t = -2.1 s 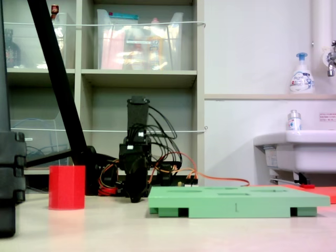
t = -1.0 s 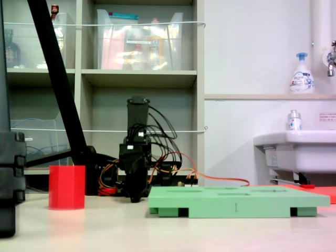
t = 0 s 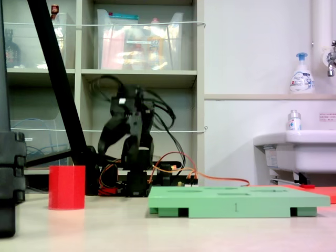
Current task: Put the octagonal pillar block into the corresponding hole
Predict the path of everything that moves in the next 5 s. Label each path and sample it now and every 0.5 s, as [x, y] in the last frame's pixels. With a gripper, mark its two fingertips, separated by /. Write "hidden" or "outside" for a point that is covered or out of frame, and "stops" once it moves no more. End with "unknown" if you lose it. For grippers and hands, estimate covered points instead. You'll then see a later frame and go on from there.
red octagonal pillar block: [67, 187] [67, 187] [67, 187] [67, 187] [70, 187] [72, 187] [101, 177] [146, 160] [189, 148] [213, 160] [220, 165]
black robot gripper: [101, 153]/[132, 162] [75, 117]/[129, 143] [49, 144]/[113, 168] [29, 166]/[101, 187] [36, 170]/[98, 188] [44, 174]/[95, 188] [76, 166]/[121, 176] [125, 149]/[167, 155] [170, 139]/[209, 141] [194, 152]/[233, 151] [201, 158]/[239, 156]

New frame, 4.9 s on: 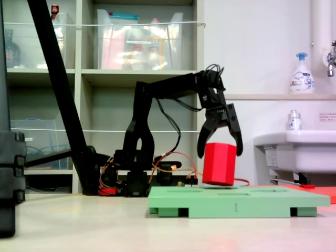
red octagonal pillar block: [219, 164] [222, 170] [223, 175] [223, 180] [220, 186] stops
black robot gripper: [201, 157]/[239, 155] [203, 163]/[242, 161] [204, 167]/[243, 166] [204, 171]/[243, 171] [185, 153]/[235, 161] [170, 114]/[224, 120] [128, 80]/[131, 74] [131, 168]/[134, 168] [131, 183]/[134, 183] [132, 198]/[134, 198] [132, 201]/[134, 201]

